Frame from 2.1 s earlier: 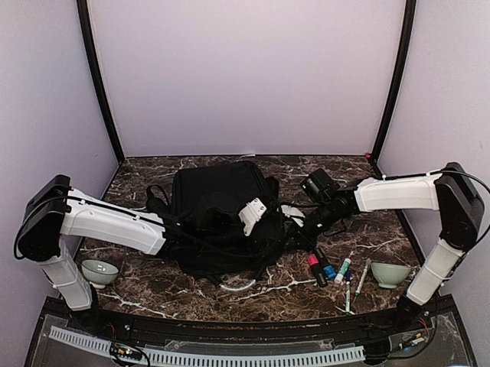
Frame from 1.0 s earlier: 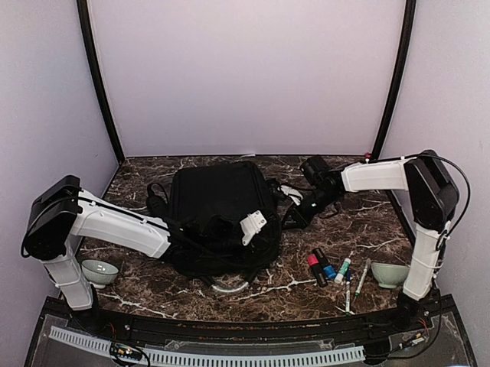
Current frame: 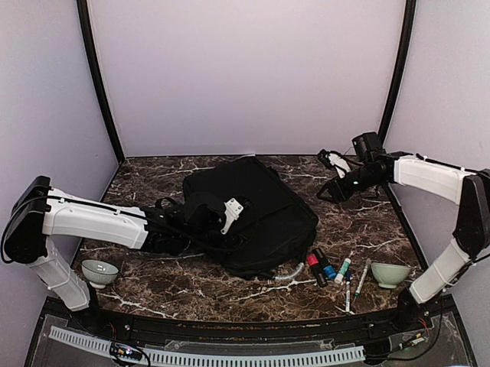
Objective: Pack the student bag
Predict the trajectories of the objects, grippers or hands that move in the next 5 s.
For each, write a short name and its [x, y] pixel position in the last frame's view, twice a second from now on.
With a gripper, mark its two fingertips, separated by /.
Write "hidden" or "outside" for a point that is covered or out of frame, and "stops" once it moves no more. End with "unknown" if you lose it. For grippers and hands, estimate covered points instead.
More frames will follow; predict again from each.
black backpack: [246, 216] [246, 216] [243, 215] [241, 210] [241, 209] [241, 209] [241, 209] [241, 212] [240, 216] [238, 216] [235, 216]
black highlighter with pink cap: [317, 270] [317, 270] [317, 270] [317, 270] [317, 270] [311, 268] [303, 266] [287, 248] [268, 226] hidden [242, 204]
robot's left gripper: [227, 223]/[244, 240] [235, 207]/[251, 225] [240, 208]/[245, 216] [238, 204]/[239, 205] [239, 203]/[240, 204] [238, 202]/[239, 202] [238, 201]/[239, 202] [239, 199]/[240, 200] [239, 200]/[240, 201] [234, 193]/[235, 194] [232, 190]/[233, 190]
robot's right gripper: [318, 196]/[327, 189] [335, 222]/[342, 209] [322, 254]/[324, 240] [318, 272]/[316, 255] [319, 278]/[318, 259] [306, 281]/[306, 265] [299, 275]/[299, 267] [263, 228]/[263, 219] [259, 229]/[257, 220] [247, 225]/[245, 216] [236, 208]/[233, 192]

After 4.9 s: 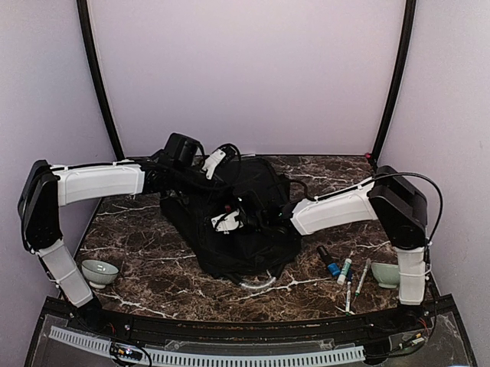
black highlighter with blue cap: [328, 261] [328, 261] [328, 261] [328, 261] [328, 259] [326, 253] [310, 241] hidden hidden hidden hidden
robot's right gripper: [237, 210]/[233, 197] [240, 223]/[239, 202] [265, 259]/[263, 241] [323, 267]/[323, 250] [330, 270]/[334, 255] [329, 261]/[331, 255] [312, 244]/[314, 236] [263, 231]/[263, 222] [246, 232]/[244, 222] [241, 217]/[239, 208] [245, 203]/[243, 194]

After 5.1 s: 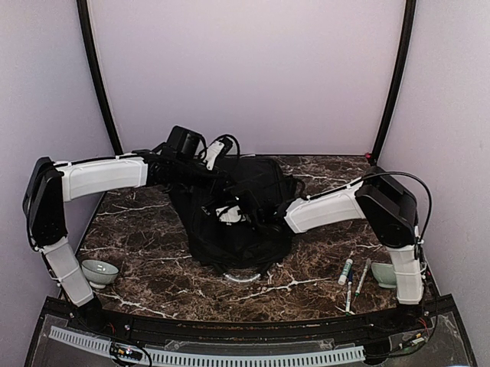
black backpack: [235, 211] [238, 210] [241, 209] [242, 203] [241, 198] stops
white and green glue stick: [345, 271] [345, 271] [345, 271] [345, 271] [345, 271] [345, 271] [345, 271] [344, 271] [331, 260] [291, 225] [261, 198]
robot's left gripper: [224, 180]/[237, 186] [175, 205]/[195, 208] [184, 237]/[202, 234] [209, 214]/[210, 214] [205, 201]/[206, 201] [206, 205]/[207, 205] [214, 202]/[215, 203] [209, 201]/[210, 202] stops
robot's right gripper: [247, 202]/[245, 192] [247, 207]/[247, 195] [245, 209]/[246, 197] [247, 201]/[250, 186] [249, 194]/[254, 175] [314, 243]/[312, 225] [344, 268]/[338, 252] [349, 272]/[341, 256] [345, 271]/[340, 261] [306, 233]/[305, 227] [256, 206]/[257, 200]

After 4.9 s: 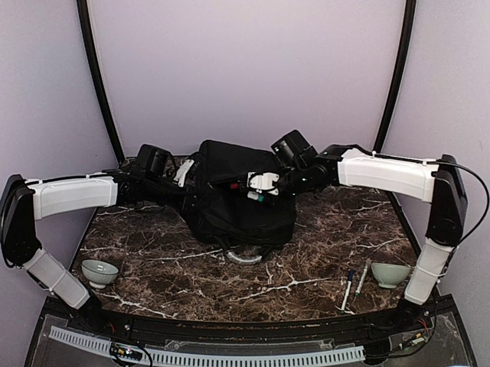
white pen with dark blue cap: [348, 291] [348, 291] [348, 291] [348, 291] [348, 291] [348, 291] [348, 291] [341, 282] [321, 270] [295, 264] [269, 243]
white pen with green end: [362, 278] [362, 278] [362, 278] [362, 278] [362, 278] [362, 278] [360, 277] [355, 272] [343, 265] [331, 261] [331, 261]
robot's right gripper: [263, 204]/[264, 197] [249, 192]/[250, 186] [248, 186]/[252, 171] [250, 196]/[255, 179] [319, 268]/[314, 251] [354, 286]/[344, 271] [365, 285]/[353, 271] [355, 281]/[347, 270] [328, 271]/[323, 263] [298, 268]/[296, 263] [266, 247]/[265, 244]

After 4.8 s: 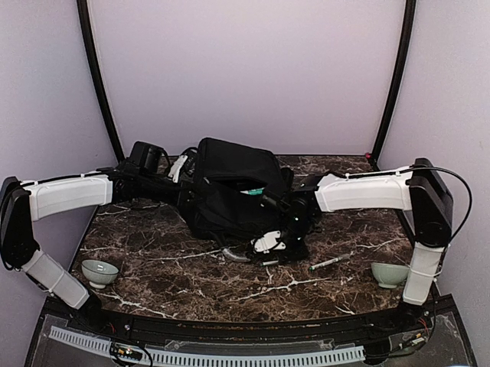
white pen with dark blue cap: [281, 261] [249, 212] hidden [251, 193] [251, 193] [251, 193] [251, 193] hidden hidden hidden hidden
white pen with green end: [331, 261] [331, 261] [331, 261] [331, 261] [331, 261] [330, 261] [304, 238] [266, 203] hidden hidden hidden
robot's right gripper: [282, 264]/[281, 261] [246, 206]/[246, 203] [245, 185]/[247, 175] [255, 192]/[258, 177] [318, 261]/[316, 247] [329, 266]/[328, 259] [302, 236]/[302, 233] [257, 204]/[257, 201] [241, 194]/[241, 191] [242, 192]/[243, 181] [248, 194]/[252, 181]

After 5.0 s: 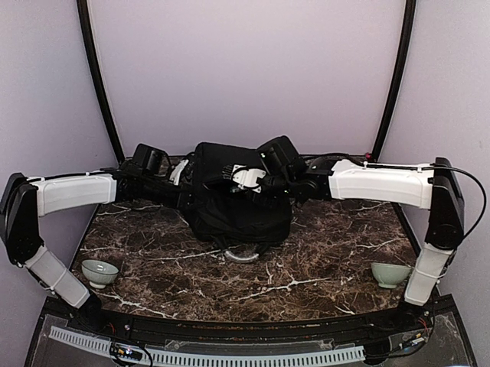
black backpack: [238, 195] [250, 202] stops
robot's left gripper: [205, 203]/[206, 203] [225, 218]/[225, 218] [219, 221]/[229, 224] [202, 214]/[213, 209] [209, 217]/[214, 212] stops
robot's right gripper: [248, 194]/[252, 181] [238, 192]/[243, 185] [230, 207]/[234, 203] [230, 208]/[235, 204] [227, 209]/[232, 206] [218, 216]/[224, 212] [221, 211]/[222, 210] [251, 211]/[252, 211] [235, 205]/[239, 202] [222, 213]/[227, 211] [223, 212]/[223, 212]

